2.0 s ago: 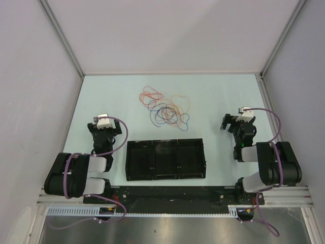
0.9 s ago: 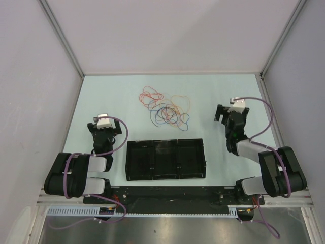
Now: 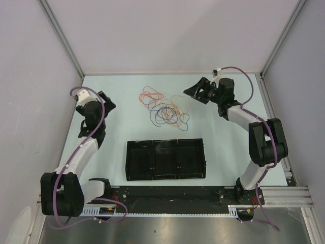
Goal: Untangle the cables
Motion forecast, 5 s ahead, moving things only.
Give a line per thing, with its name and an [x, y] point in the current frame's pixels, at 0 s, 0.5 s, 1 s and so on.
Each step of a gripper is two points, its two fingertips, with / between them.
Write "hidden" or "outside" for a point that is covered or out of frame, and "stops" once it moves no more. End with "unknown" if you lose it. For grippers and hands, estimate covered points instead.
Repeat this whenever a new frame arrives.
pink cable: [171, 115] [171, 115] [171, 115] [170, 94] [168, 72] [167, 102] [167, 107] [167, 105] [169, 104] [170, 103] [164, 100]
robot's left gripper: [94, 108]/[108, 99] [102, 128]/[115, 118] [108, 126]/[122, 118] [110, 124]/[125, 117] [120, 102]/[133, 101] [146, 109]/[159, 116] [154, 105]/[168, 111] [159, 100]/[171, 105] [171, 96]/[174, 97] [176, 96]/[176, 96] [161, 94]/[161, 94]
robot's right gripper: [184, 92]/[191, 96] [167, 101]/[173, 104] [162, 105]/[165, 106] [154, 86]/[154, 86] [157, 45]/[157, 45] [154, 76]/[154, 76] [154, 75]/[154, 75] [156, 71]/[156, 71] [163, 71]/[163, 71] [167, 68]/[167, 68] [175, 66]/[175, 66]

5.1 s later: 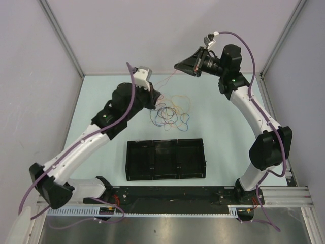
pink cable: [164, 99] [140, 110] [132, 119] [135, 132] [138, 144] [138, 151] [138, 154] [138, 155] [139, 158] [139, 160] [137, 154]
robot's left gripper: [160, 93]/[160, 93] [140, 86]/[140, 86] [130, 98]/[130, 98] [132, 114]/[132, 114] [136, 126]/[136, 126] [133, 133]/[133, 133] [132, 140]/[132, 140] [131, 144]/[131, 144] [133, 146]/[133, 146] [133, 146]/[133, 146] [127, 138]/[127, 138]
robot's right gripper: [174, 66]/[174, 66] [156, 86]/[156, 86] [146, 108]/[146, 108] [146, 125]/[146, 125] [144, 141]/[144, 141] [145, 148]/[145, 148] [147, 143]/[149, 144] [153, 134]/[155, 135] [155, 133]/[158, 133] stops

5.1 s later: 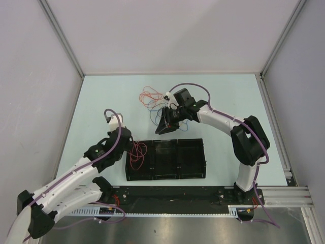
blue cable: [169, 116] [169, 116] [169, 116] [169, 116] [169, 116] [169, 116] [169, 116] [169, 116] [169, 111] [165, 96] [165, 92]
yellow cable: [177, 108] [177, 108] [177, 108] [177, 108] [177, 108] [177, 108] [177, 108] [177, 108] [174, 109] [167, 111] [166, 112]
robot's left gripper: [127, 138]/[127, 138] [132, 146]/[132, 146] [130, 146]/[141, 145] [123, 135]/[138, 132] [133, 124]/[150, 122] [148, 118]/[160, 117] [154, 119]/[161, 119] [156, 120]/[158, 120] [165, 90]/[165, 90] [158, 73]/[158, 73] [160, 78]/[160, 78]
robot's right gripper: [156, 132]/[159, 133] [156, 132]/[159, 133] [156, 132]/[159, 133] [157, 132]/[160, 133] [173, 121]/[175, 121] [187, 113]/[199, 117] [189, 111]/[200, 117] [189, 111]/[199, 117] [187, 111]/[197, 117] [185, 106]/[194, 110] [175, 111]/[184, 113]

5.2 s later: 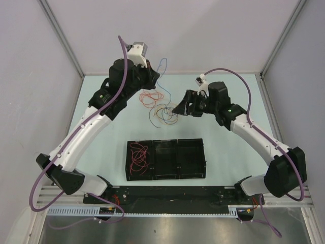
blue cable: [165, 91] [163, 89] [164, 88] [163, 88] [163, 89] [165, 88] [167, 96] [167, 121] [167, 146] [167, 155] [165, 157]
yellow cable: [166, 113] [166, 113] [166, 113] [166, 113] [166, 113] [166, 117] [166, 120] stops
robot's left gripper: [159, 74]/[159, 74] [158, 69]/[158, 69] [159, 70]/[159, 70] [157, 69]/[157, 69] [153, 69]/[153, 69] [160, 84]/[160, 84] [163, 91]/[163, 91] [163, 123]/[163, 123] [162, 151]/[162, 151] [163, 158]/[163, 158] [152, 155]/[161, 154]
robot's right gripper: [173, 111]/[182, 112] [164, 113]/[174, 111] [163, 107]/[172, 105] [163, 108]/[166, 107] [165, 108]/[165, 108] [165, 85]/[165, 85] [166, 82]/[166, 82] [165, 105]/[165, 105] [164, 130]/[164, 130] [161, 140]/[161, 140] [158, 147]/[158, 147]

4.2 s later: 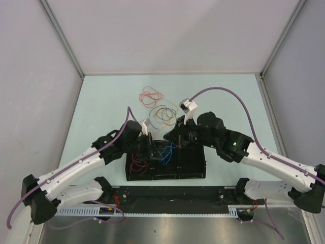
robot's left gripper: [162, 158]/[162, 158] [158, 158]/[163, 157] [147, 153]/[157, 151] [139, 145]/[150, 144] [136, 142]/[147, 141] [129, 143]/[147, 143] [127, 140]/[145, 143] [127, 141]/[145, 144] [116, 135]/[135, 136] [129, 129]/[147, 129] [154, 114]/[166, 114]
robot's right gripper: [164, 136]/[164, 136] [159, 144]/[159, 144] [159, 149]/[159, 149] [159, 151]/[159, 151] [158, 148]/[159, 148] [156, 150]/[161, 148] [157, 143]/[168, 142] [158, 150]/[169, 149] [181, 139]/[200, 138] [204, 131]/[222, 133] [199, 135]/[216, 136]

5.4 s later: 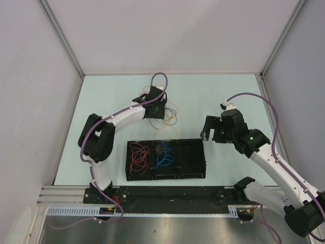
white cable: [166, 109] [166, 109] [166, 109] [165, 95] [158, 52] [176, 92] [184, 107] [189, 123] [188, 125] [189, 125] [192, 123]
robot's left gripper: [154, 116]/[162, 116] [158, 118]/[166, 120] [163, 119]/[164, 119] [166, 89]/[166, 89] [154, 39]/[154, 39] [179, 97]/[179, 97] [184, 109]/[184, 109] [185, 112]/[185, 112] [185, 117]/[185, 117] [186, 117]/[186, 117] [173, 106]/[187, 116]
robot's right gripper: [202, 134]/[219, 136] [202, 134]/[219, 136] [202, 135]/[219, 136] [201, 135]/[218, 136] [202, 132]/[218, 133] [203, 127]/[218, 127] [201, 117]/[211, 115] [198, 118]/[207, 113] [196, 115]/[205, 110] [197, 112]/[200, 110] [203, 107]/[203, 107]

